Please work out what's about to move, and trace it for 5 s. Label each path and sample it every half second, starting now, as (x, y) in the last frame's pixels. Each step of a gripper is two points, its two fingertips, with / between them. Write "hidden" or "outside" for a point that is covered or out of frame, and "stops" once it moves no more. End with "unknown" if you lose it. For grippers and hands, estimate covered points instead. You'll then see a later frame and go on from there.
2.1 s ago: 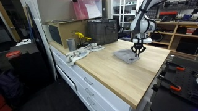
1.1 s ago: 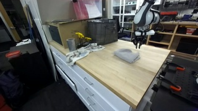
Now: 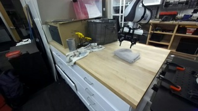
grey folded cloth: (127, 55) (127, 56) (127, 56) (127, 56) (127, 56) (127, 56) (127, 56) (127, 56) (125, 57) (122, 58) (120, 59)
gripper: (130, 48)/(121, 46) (130, 53)/(120, 51) (129, 57)/(120, 55) (128, 58)/(120, 56) (126, 60)/(118, 58) (122, 62)/(114, 59) (121, 54)/(113, 51) (129, 52)/(121, 50) (131, 59)/(122, 57) (126, 61)/(117, 59) (123, 59)/(115, 57)

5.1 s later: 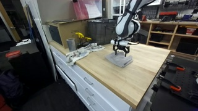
gripper: (125, 56)/(116, 54) (130, 52)/(121, 50) (132, 59)/(122, 56) (134, 62)/(124, 59) (128, 61)/(124, 59) (127, 61)/(126, 61) (130, 57)/(128, 56) (127, 54)/(126, 53) (125, 54)/(124, 54) (123, 54)/(122, 54) (120, 52)/(120, 52)

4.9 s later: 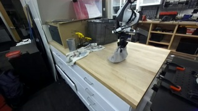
gripper: (120, 52)/(120, 52) (119, 53)/(119, 53) (123, 60)/(122, 60) (122, 58)/(121, 58) (118, 50)/(118, 50) (117, 43)/(116, 42) (115, 41)/(111, 39) (122, 50)/(113, 49) (127, 50)/(117, 50) (126, 46)/(116, 49) (118, 47)/(109, 48)

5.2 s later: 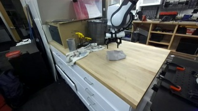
gripper: (117, 48)/(108, 48) (117, 50)/(108, 51) (116, 52)/(112, 52) (115, 53)/(114, 53) (116, 54)/(116, 54) (114, 51)/(113, 51) (114, 48)/(112, 48) (118, 44)/(112, 45) (120, 44)/(111, 45) (123, 50)/(113, 50) (119, 54)/(110, 54)

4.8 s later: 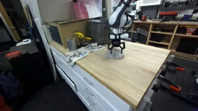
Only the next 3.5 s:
gripper: (121, 53)/(112, 54) (117, 53)/(108, 53) (117, 55)/(109, 55) (118, 52)/(110, 52) (123, 44)/(115, 45) (131, 35)/(122, 37) (138, 28)/(130, 30) (136, 22)/(129, 24)

